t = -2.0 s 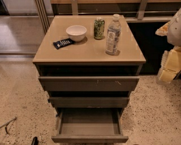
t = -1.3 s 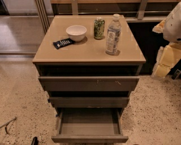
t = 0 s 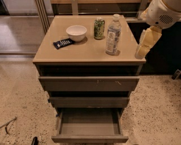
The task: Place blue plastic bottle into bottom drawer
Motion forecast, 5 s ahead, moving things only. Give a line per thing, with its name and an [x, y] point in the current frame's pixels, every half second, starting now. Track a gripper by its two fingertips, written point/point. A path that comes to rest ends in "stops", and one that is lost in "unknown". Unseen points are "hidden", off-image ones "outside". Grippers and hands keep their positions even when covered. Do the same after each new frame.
robot gripper with yellow fingers: [139, 57]/[140, 17] [132, 52]/[136, 14] [126, 47]/[131, 13] [122, 43]/[127, 13] [119, 43]/[125, 15] [116, 43]/[122, 17] [113, 43]/[119, 19] [112, 41]/[117, 20] [111, 39]/[115, 23] [110, 37]/[113, 27] [110, 36]/[113, 28]

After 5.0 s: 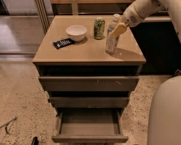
clear plastic water bottle: [113, 35] [116, 36] [121, 38] [123, 45] [123, 47] [120, 55] [114, 72] [113, 75] [112, 81] [112, 89] [110, 95]
robot gripper with yellow fingers: [110, 36]/[113, 28] [112, 38]/[115, 30] [117, 41]/[119, 32] [118, 48]/[121, 38] [118, 50]/[120, 40] [114, 58]/[117, 48] [108, 76]/[111, 67] [108, 78]/[110, 69] [108, 84]/[110, 76] [108, 92]/[110, 84] [107, 97]/[109, 90]

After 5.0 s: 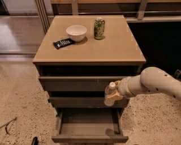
clear plastic water bottle: [110, 95] [110, 99] [108, 104] [106, 108] [105, 111] [103, 115] [103, 118] [103, 120] [103, 122] [103, 123] [103, 124]
robot gripper with yellow fingers: [107, 97]/[109, 90] [106, 102]/[108, 95] [105, 106]/[107, 100] [103, 110]/[105, 104] [102, 114]/[104, 108] [101, 117]/[102, 112] [100, 120]/[102, 115] [100, 122]/[102, 117] [101, 125]/[102, 120] [101, 126]/[102, 121] [101, 126]/[102, 121]

